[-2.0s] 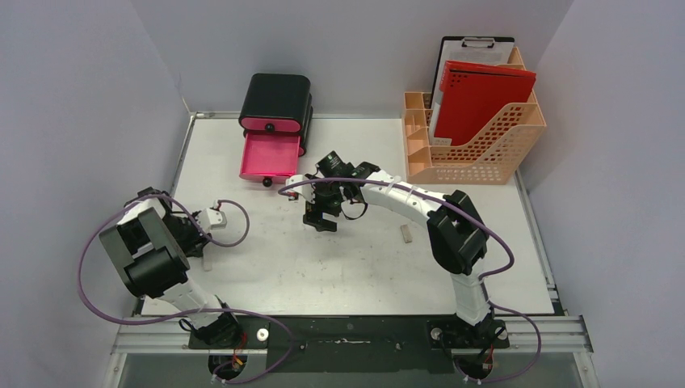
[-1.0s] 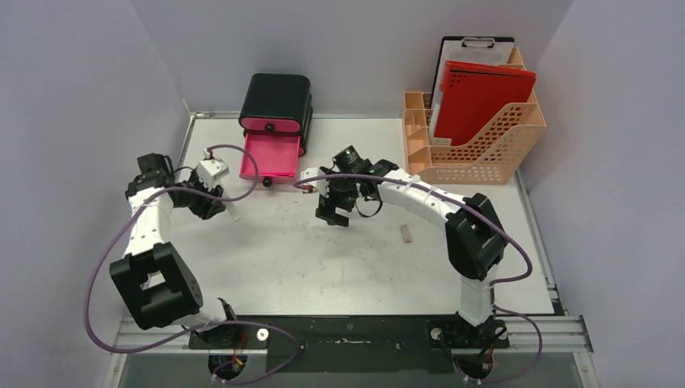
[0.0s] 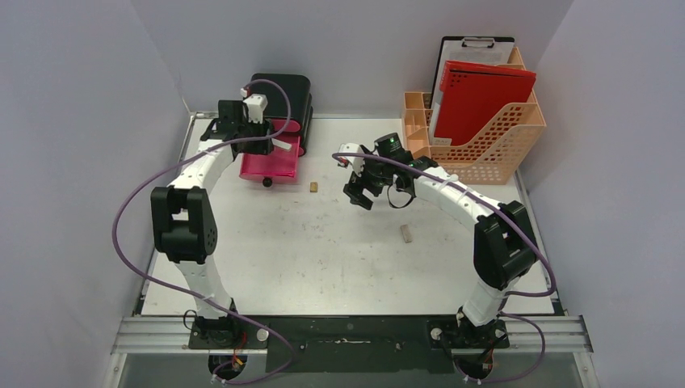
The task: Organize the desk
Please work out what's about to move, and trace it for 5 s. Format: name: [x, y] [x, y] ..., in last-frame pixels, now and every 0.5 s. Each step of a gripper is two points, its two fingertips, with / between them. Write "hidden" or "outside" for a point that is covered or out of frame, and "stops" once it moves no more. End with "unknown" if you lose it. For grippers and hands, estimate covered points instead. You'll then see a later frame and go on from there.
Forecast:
white flat stick: [276, 143] [278, 149] [276, 152] [271, 162] [270, 164] [271, 163] [271, 163] [271, 163] [272, 162] [273, 154] hidden
pink drawer with black knob: [270, 158] [270, 158] [270, 158] [270, 158] [270, 158] [270, 158] [270, 158] [270, 158] [270, 156] [270, 150] [272, 144]
robot's left gripper: [260, 146]/[272, 148] [263, 153]/[274, 153] [265, 153]/[277, 153] [262, 148]/[280, 148] [254, 157]/[274, 158] [254, 179]/[273, 180] [257, 178]/[275, 179] [259, 182]/[276, 183] [262, 180]/[271, 180] [262, 164]/[270, 164] [266, 153]/[274, 154]

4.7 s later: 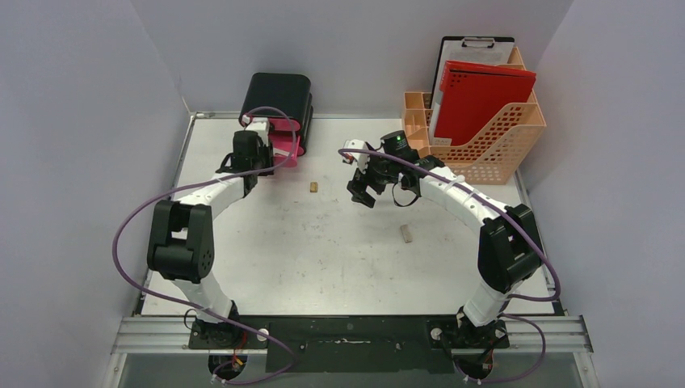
pink drawer with black knob: [271, 147] [272, 141] [274, 136] [274, 136] [274, 135] [274, 134] [274, 134] [274, 134] [274, 134] [276, 135] [283, 137]
robot's left gripper: [263, 162]/[271, 162] [266, 150]/[276, 150] [268, 131]/[280, 132] [270, 141]/[275, 142] [276, 146]/[277, 146] [279, 142]/[280, 142] [272, 141]/[282, 142] [210, 109]/[239, 104] [227, 116]/[245, 106] [244, 110]/[259, 101] [255, 118]/[268, 110]
robot's right gripper: [353, 199]/[362, 172] [353, 199]/[362, 172] [353, 199]/[362, 173] [353, 199]/[362, 173] [353, 199]/[362, 173] [353, 199]/[362, 173] [344, 184]/[356, 160] [319, 131]/[337, 118] [314, 126]/[326, 124] [309, 123]/[319, 119] [309, 125]/[319, 122]

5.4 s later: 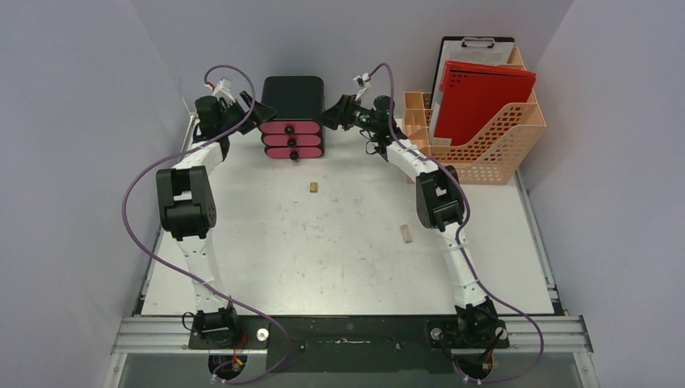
black cabinet with pink drawers: [292, 117] [294, 120] [285, 127] [271, 134] stops
pink drawer with black knob: [291, 138] [298, 142] [288, 149] [270, 158] stops
pink drawer with black knob: [293, 152] [300, 156] [290, 162] [273, 171] stops
robot's left gripper: [264, 119]/[277, 112] [269, 127]/[281, 119] [244, 135]/[258, 126] [230, 141]/[249, 131] [233, 171]/[247, 159] [251, 189]/[264, 176] [254, 193]/[264, 181] [258, 187]/[265, 178] [262, 182]/[269, 174] [266, 178]/[271, 172] [266, 178]/[270, 174]
robot's right gripper: [312, 119]/[322, 117] [314, 122]/[326, 121] [294, 141]/[304, 139] [289, 155]/[301, 150] [326, 138]/[339, 135] [337, 145]/[350, 141] [346, 142]/[359, 138] stops

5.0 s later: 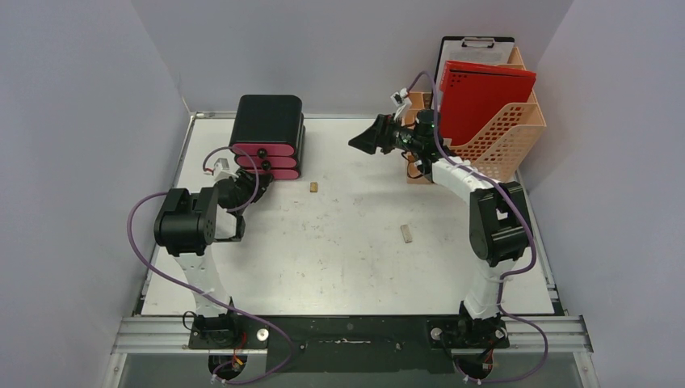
pink drawer with black knob: [269, 173] [269, 181] [269, 189] stops
robot's left gripper: [266, 179]/[270, 175] [265, 194]/[268, 191] [263, 203]/[267, 200] [262, 208]/[269, 204] [247, 207]/[268, 198] [210, 203]/[232, 195] [204, 207]/[219, 195] [201, 206]/[213, 194] [198, 206]/[211, 194] stops
robot's right gripper: [350, 142]/[363, 139] [330, 176]/[345, 163] [321, 197]/[335, 180] [315, 204]/[328, 186] [309, 195]/[320, 176] [307, 197]/[316, 179] [310, 190]/[314, 183] [308, 181]/[312, 173] [274, 192]/[276, 183] [275, 193]/[277, 184] [273, 196]/[278, 177]

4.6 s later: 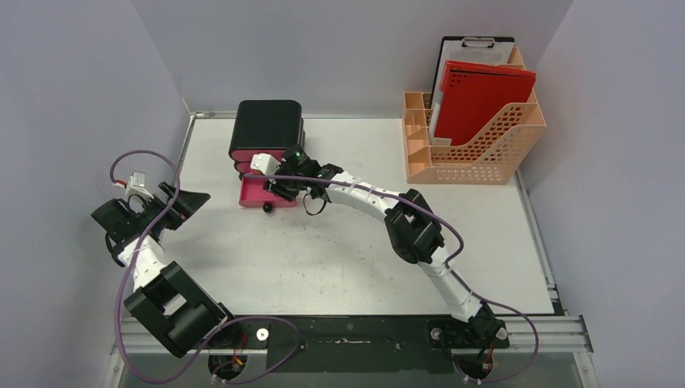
robot's right gripper: [275, 193]/[277, 184] [273, 198]/[278, 179] [314, 198]/[322, 170] [383, 227]/[382, 198] [406, 236]/[415, 213] [401, 233]/[419, 216] [399, 232]/[412, 220] [403, 230]/[408, 226] [403, 235]/[414, 224] [402, 243]/[413, 232] [401, 238]/[406, 233]

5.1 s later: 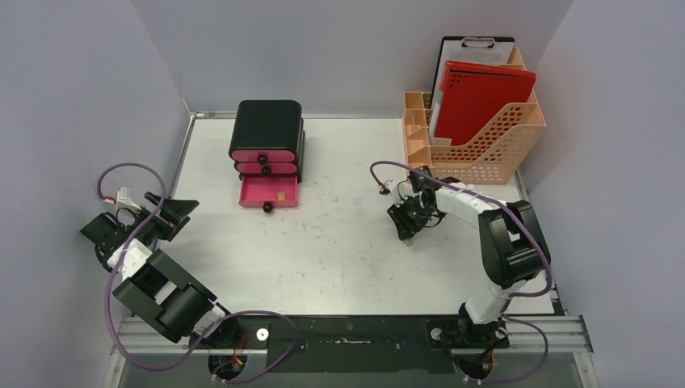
beige eraser: [406, 236] hidden hidden hidden hidden hidden [279, 197] [279, 197] [279, 197] [279, 195] [278, 191]
robot's left gripper: [188, 216]/[196, 201] [188, 216]/[195, 201] [186, 217]/[193, 202] [183, 217]/[191, 202] [183, 217]/[191, 202] [185, 213]/[200, 201] [218, 197]/[243, 197] [249, 205]/[274, 209] [255, 208]/[276, 212] [262, 208]/[270, 210] [261, 202]/[269, 203]
robot's right gripper: [400, 238]/[405, 233] [382, 216]/[386, 211] [315, 191]/[316, 184] [283, 201]/[282, 194] [277, 196]/[276, 184] [282, 200]/[281, 178] [336, 168]/[346, 144] [376, 185]/[393, 165] [384, 178]/[401, 161] stops

